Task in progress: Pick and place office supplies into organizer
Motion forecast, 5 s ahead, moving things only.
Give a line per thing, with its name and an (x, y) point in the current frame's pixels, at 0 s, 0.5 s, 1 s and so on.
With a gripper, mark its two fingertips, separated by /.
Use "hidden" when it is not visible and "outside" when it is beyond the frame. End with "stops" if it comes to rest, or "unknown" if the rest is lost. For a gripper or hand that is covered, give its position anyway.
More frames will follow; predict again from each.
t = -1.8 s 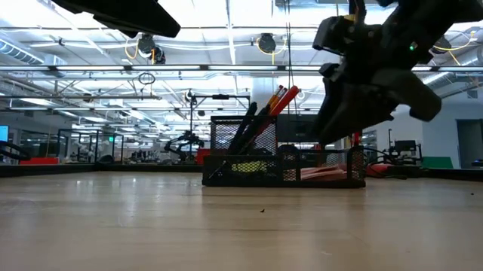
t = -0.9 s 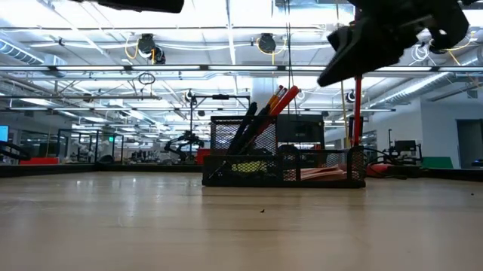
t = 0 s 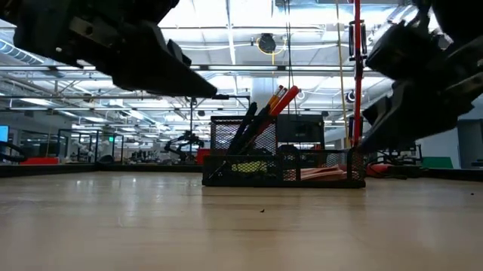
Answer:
robot's left gripper: (216, 91)/(214, 90) (214, 96)/(212, 95) (214, 96)/(212, 95) (228, 56)/(226, 54) outside (150, 30)/(150, 30) (149, 27)/(149, 27) (128, 12)/(128, 12) (122, 31)/(122, 31) (122, 39)/(122, 39) (123, 55)/(122, 55)
robot's right gripper: (359, 149)/(359, 149) (350, 166)/(350, 166) (344, 164)/(344, 164) (325, 90)/(325, 90) (341, 70)/(341, 70) (364, 54)/(364, 54) (371, 50)/(371, 50) (382, 43)/(382, 43) (388, 35)/(388, 35) (391, 39)/(391, 39) (403, 45)/(403, 45)

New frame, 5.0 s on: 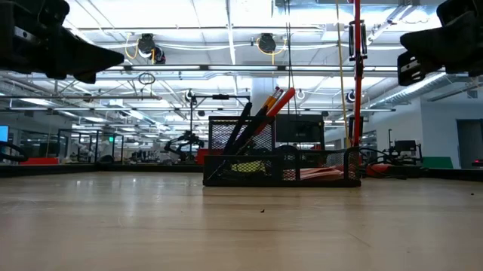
robot's right gripper: (403, 45)/(403, 45) (399, 33)/(399, 33) stops

